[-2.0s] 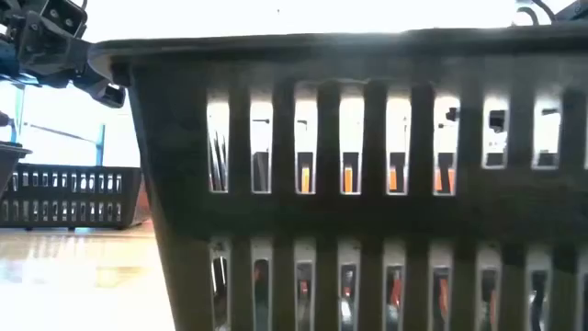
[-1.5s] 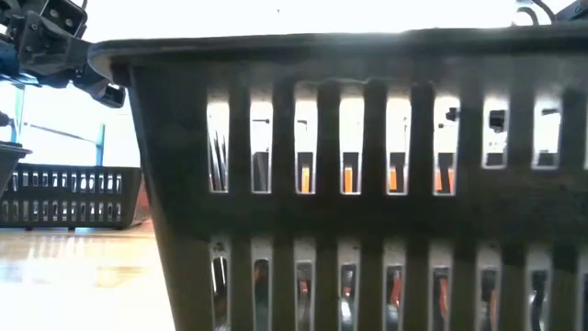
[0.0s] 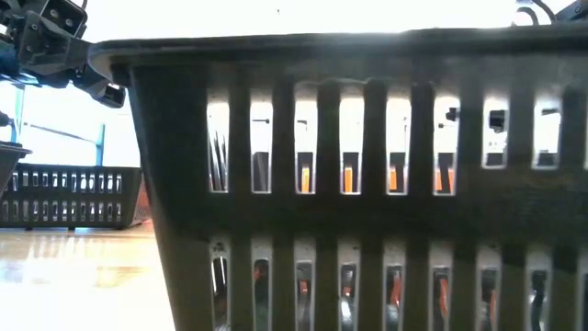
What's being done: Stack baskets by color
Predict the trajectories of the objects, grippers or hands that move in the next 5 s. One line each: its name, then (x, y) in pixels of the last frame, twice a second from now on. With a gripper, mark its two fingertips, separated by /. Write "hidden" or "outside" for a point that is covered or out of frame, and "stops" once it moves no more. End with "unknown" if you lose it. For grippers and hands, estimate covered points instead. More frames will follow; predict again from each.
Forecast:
left gripper: (118, 105)/(124, 96) (119, 102)/(125, 94) (119, 101)/(126, 93) (120, 98)/(131, 89) (131, 87)/(147, 76) (148, 70)/(168, 60) (153, 63)/(178, 53) (141, 68)/(173, 61) (124, 93)/(164, 90) (119, 130)/(158, 128) (116, 157)/(140, 158)

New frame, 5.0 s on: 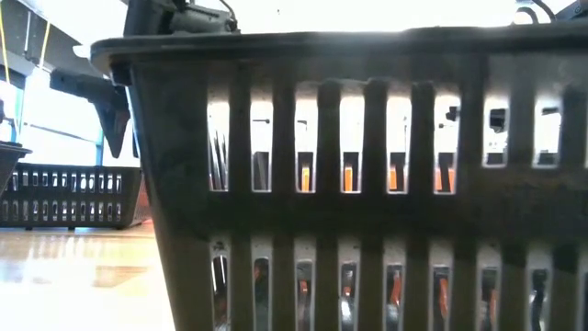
yellow plastic basket: (160, 199) (160, 199) (160, 199) (160, 199) (161, 196) (166, 166) (233, 127) (259, 88) (288, 75) (297, 127) (300, 136)
left gripper: (116, 157)/(140, 158) (122, 179)/(148, 178) (128, 187)/(149, 186) (135, 191)/(148, 190) (141, 191)/(148, 190) (154, 165)/(162, 165) (211, 120)/(219, 118) (247, 85)/(254, 83) (279, 77)/(286, 76) (280, 125)/(288, 123) (282, 136)/(289, 134)

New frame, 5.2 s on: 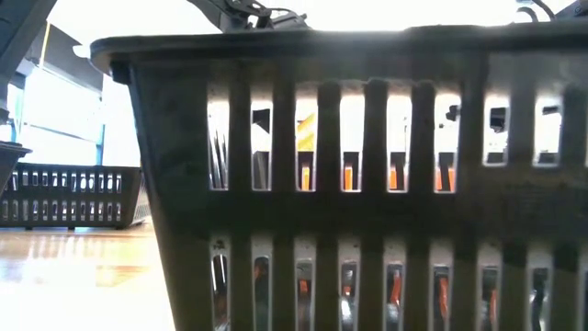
yellow plastic basket: (301, 140) (301, 149) (301, 157) hidden hidden hidden hidden hidden hidden hidden hidden
left gripper: (282, 141)/(289, 139) (280, 154)/(288, 153) (280, 166)/(288, 164) (274, 172)/(292, 169) (271, 146)/(293, 142) (263, 98)/(288, 95) (220, 78)/(250, 76) (174, 78)/(207, 75) (151, 81)/(185, 77) (143, 84)/(178, 79) (142, 85)/(177, 80)
right gripper: (447, 115)/(456, 118) (447, 115)/(456, 118) (447, 115)/(456, 118) (447, 115)/(456, 118) (447, 115)/(456, 118) (447, 115)/(456, 118) (447, 115)/(456, 118) (457, 112)/(469, 115) (469, 94)/(492, 98) (475, 99)/(507, 103) (477, 127)/(514, 130)

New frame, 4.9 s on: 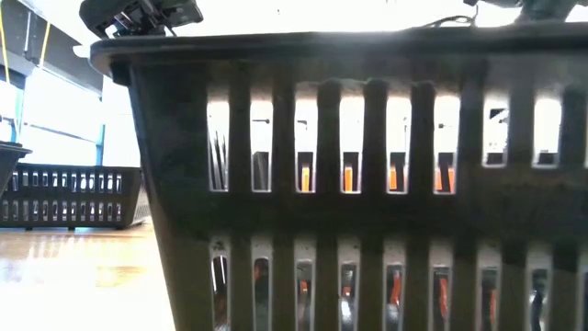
blue plastic basket: hidden hidden hidden hidden hidden (463, 135) (442, 133) (430, 137) (428, 149) (427, 165) hidden
right gripper: (478, 120)/(516, 123) (472, 154)/(503, 158) (469, 186)/(500, 188) (473, 186)/(490, 188) (472, 165)/(480, 166) (456, 135)/(465, 136) (435, 129)/(444, 130) (422, 134)/(430, 135) (419, 147)/(427, 147) (415, 166)/(423, 167) (413, 175)/(423, 176)

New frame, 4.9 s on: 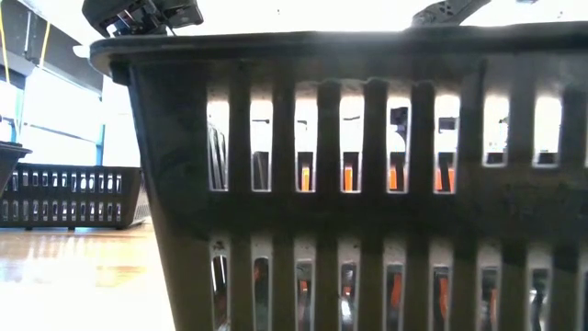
right gripper: (413, 175)/(423, 176) (412, 175)/(426, 177) (411, 165)/(433, 167) (415, 143)/(436, 144) (429, 130)/(452, 131) (457, 129)/(483, 131) (465, 136)/(488, 139) (463, 149)/(486, 151) (461, 157)/(479, 159) (459, 164)/(472, 165) (459, 157)/(469, 158)

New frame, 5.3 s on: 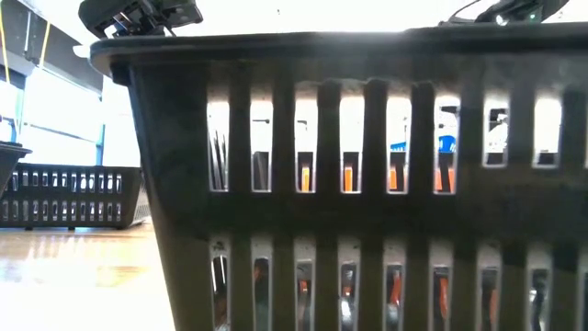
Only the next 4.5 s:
right gripper: (460, 147)/(469, 148) (467, 141)/(475, 142) (469, 141)/(478, 142) (467, 146)/(475, 147) (464, 153)/(472, 154) (462, 155)/(474, 156) (459, 154)/(480, 155) (458, 160)/(480, 162) stops

